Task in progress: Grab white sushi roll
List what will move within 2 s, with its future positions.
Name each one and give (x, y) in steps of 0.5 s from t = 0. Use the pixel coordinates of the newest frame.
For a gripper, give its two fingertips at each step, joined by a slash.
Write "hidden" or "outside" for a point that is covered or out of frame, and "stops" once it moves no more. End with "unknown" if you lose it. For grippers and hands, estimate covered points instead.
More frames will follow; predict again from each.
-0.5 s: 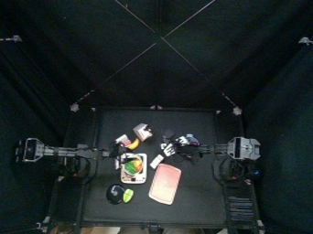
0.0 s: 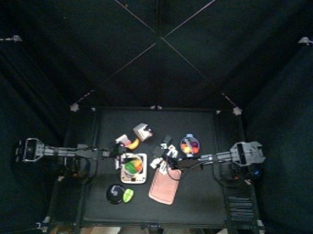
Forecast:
right gripper: (154, 155)/(159, 147) (150, 166)/(152, 157) (148, 167)/(148, 158) stops

